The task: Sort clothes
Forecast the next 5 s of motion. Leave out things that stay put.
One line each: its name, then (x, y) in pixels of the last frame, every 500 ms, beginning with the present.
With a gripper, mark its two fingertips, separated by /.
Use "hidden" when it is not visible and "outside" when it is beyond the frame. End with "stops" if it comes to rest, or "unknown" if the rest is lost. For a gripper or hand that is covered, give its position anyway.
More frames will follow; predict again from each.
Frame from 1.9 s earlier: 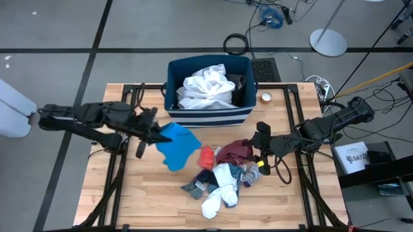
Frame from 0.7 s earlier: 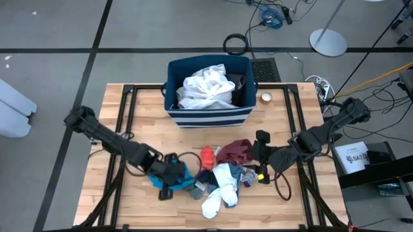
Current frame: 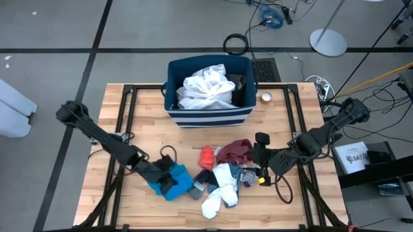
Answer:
bright blue cloth: (170, 180) (169, 180) (169, 180) (169, 180) (170, 177) (173, 172) (176, 167) (180, 142) (184, 95) (196, 70) (199, 77)
robot's left gripper: (177, 183)/(177, 184) (169, 176)/(170, 178) (169, 174)/(172, 180) (167, 173)/(170, 181) (165, 174)/(167, 182) (167, 182)/(167, 183) (170, 174)/(170, 175) (178, 149)/(178, 150) (173, 86)/(174, 87) (195, 70)/(195, 70) (197, 77)/(198, 78)

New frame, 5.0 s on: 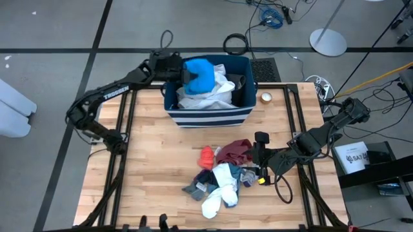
bright blue cloth: (199, 76) (201, 85) (203, 83) (203, 82) (202, 83) (200, 84) (198, 85) (195, 87) stops
robot's left gripper: (197, 76)/(198, 76) (199, 87)/(200, 87) (203, 79)/(205, 81) (184, 64)/(190, 68) (206, 71)/(210, 76) (202, 88)/(206, 93) (201, 91)/(205, 96) (196, 67)/(201, 73) (190, 97)/(192, 104) (189, 144)/(188, 152) (192, 153)/(193, 162)

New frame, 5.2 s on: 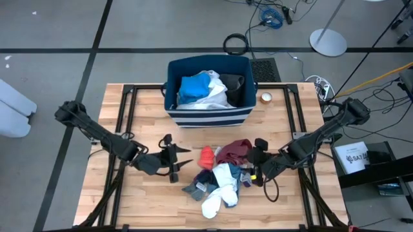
slate blue socks: (228, 183) (228, 183) (228, 183) (227, 181) (223, 171) (209, 164) stops
robot's left gripper: (191, 151)/(193, 160) (196, 155)/(195, 165) (196, 147)/(197, 156) (196, 147)/(197, 155) (196, 147)/(197, 156) (197, 149)/(197, 158) (197, 150)/(197, 159) (196, 154)/(195, 163) (198, 154)/(195, 166) (211, 154)/(207, 172) (217, 158)/(214, 173)
robot's right gripper: (241, 168)/(242, 158) (240, 172)/(242, 163) (235, 177)/(237, 167) (236, 174)/(236, 173) (228, 165)/(228, 165) (218, 158)/(218, 158) (219, 159)/(219, 158) (213, 161)/(213, 161) (213, 161)/(213, 161) (213, 158)/(213, 158) (212, 163)/(212, 163)

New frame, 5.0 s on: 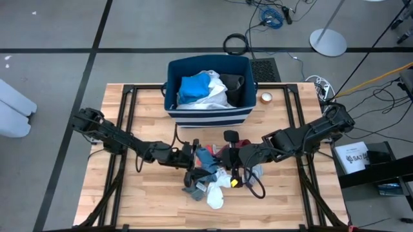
maroon cloth: (235, 153) (235, 153) (235, 153) (235, 153) (235, 153) (235, 153) (235, 153) (234, 153) (234, 153) (233, 156) (231, 162)
slate blue socks: (206, 165) (206, 161) (208, 158) (210, 156) (206, 159) (198, 164) (191, 169) (189, 168) (186, 167) stops
robot's left gripper: (217, 158)/(214, 173) (216, 162)/(216, 163) (216, 162)/(216, 163) (218, 160)/(218, 161) (214, 170)/(214, 171) (197, 171)/(198, 173) (189, 169)/(192, 177) (183, 155)/(187, 164) (195, 155)/(197, 164) (209, 158)/(208, 169) (215, 156)/(214, 168)
robot's right gripper: (212, 163)/(212, 163) (213, 167)/(212, 159) (235, 158)/(236, 143) (247, 162)/(251, 149) (251, 160)/(255, 148) (250, 160)/(254, 149) (246, 160)/(250, 149) (240, 161)/(244, 151) (241, 155)/(244, 148) (245, 150)/(245, 150) (231, 161)/(231, 161)

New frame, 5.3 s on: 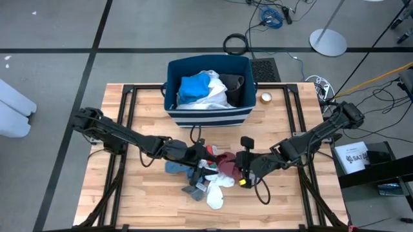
maroon cloth: (230, 165) (229, 164) (227, 163) (226, 163) (227, 164) (224, 158) (212, 123) (201, 86) (198, 75) (203, 79) (205, 80)
robot's left gripper: (220, 162)/(218, 173) (224, 162)/(223, 173) (225, 160)/(224, 171) (225, 165)/(225, 166) (225, 166)/(225, 166) (223, 160)/(223, 160) (209, 120)/(209, 120) (192, 63)/(192, 63) (197, 69)/(197, 69) (201, 84)/(202, 84) (202, 90)/(202, 90)
robot's right gripper: (227, 163)/(227, 163) (224, 164)/(224, 164) (221, 161)/(221, 161) (220, 161)/(220, 160) (229, 169)/(229, 158) (247, 176)/(246, 165) (247, 174)/(246, 164) stops

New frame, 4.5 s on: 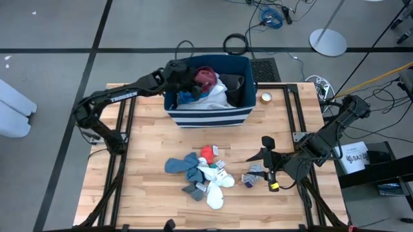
white socks: (216, 184) (216, 184) (216, 184) (216, 184) (216, 184) (216, 184) (216, 184) (216, 183) (217, 181) (220, 176) (224, 163)
robot's left gripper: (201, 84)/(202, 84) (202, 90)/(202, 90) (204, 81)/(207, 84) (194, 77)/(199, 83) (202, 105)/(204, 112) (194, 145)/(194, 155) (200, 161)/(200, 172) (202, 156)/(201, 167) stops
robot's right gripper: (248, 172)/(247, 162) (248, 172)/(247, 161) (245, 172)/(245, 161) (245, 171)/(244, 161) (245, 172)/(244, 161) (238, 179)/(237, 168) (227, 182)/(227, 172) (224, 186)/(227, 178) (227, 181)/(229, 175) (233, 175)/(233, 174) (234, 161)/(234, 160)

